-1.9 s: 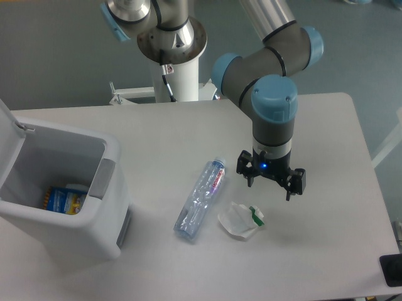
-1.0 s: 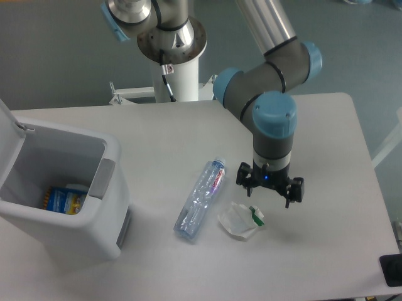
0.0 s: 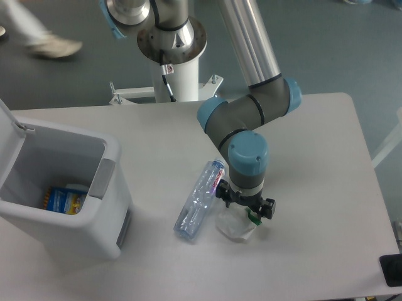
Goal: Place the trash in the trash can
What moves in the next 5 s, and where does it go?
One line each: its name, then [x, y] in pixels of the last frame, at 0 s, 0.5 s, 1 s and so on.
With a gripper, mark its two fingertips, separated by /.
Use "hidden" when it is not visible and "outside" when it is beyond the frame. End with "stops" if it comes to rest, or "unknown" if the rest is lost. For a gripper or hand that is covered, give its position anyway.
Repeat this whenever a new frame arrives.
crumpled white wrapper with green label: [238, 224] [236, 232] [239, 239] [180, 219] [75, 172] [53, 178] [66, 199] stops
gripper: [259, 216]/[229, 204] [247, 217]/[247, 217] [259, 223]/[259, 223] [200, 212]/[200, 212] [82, 164]/[82, 164] [75, 157]/[38, 136] [196, 186]/[150, 174] [251, 228]/[212, 219] [232, 218]/[198, 207] [213, 224]/[181, 211] [203, 227]/[172, 215]

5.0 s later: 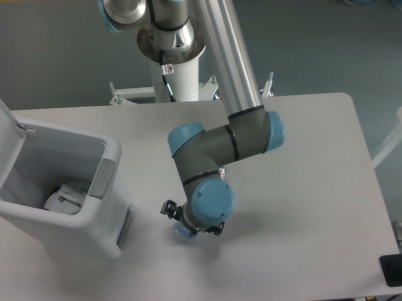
crumpled white wrapper with green label: [66, 199] [66, 199] [66, 199] [66, 199] [66, 199] [66, 199] [66, 199] [68, 201] [74, 200] stops
clear plastic bottle: [200, 200] [202, 201] [209, 208] [211, 214] [166, 194] [83, 168] [36, 168] [76, 178] [89, 176] stops
gripper: [203, 227]/[172, 215] [202, 233]/[180, 225] [205, 239]/[195, 235] [224, 248]/[211, 245] [177, 235]/[160, 228] [71, 156]/[50, 142] [14, 183]/outside [31, 192]/outside [122, 201]/[72, 166] [240, 217]/[188, 204] [317, 208]/[271, 203]

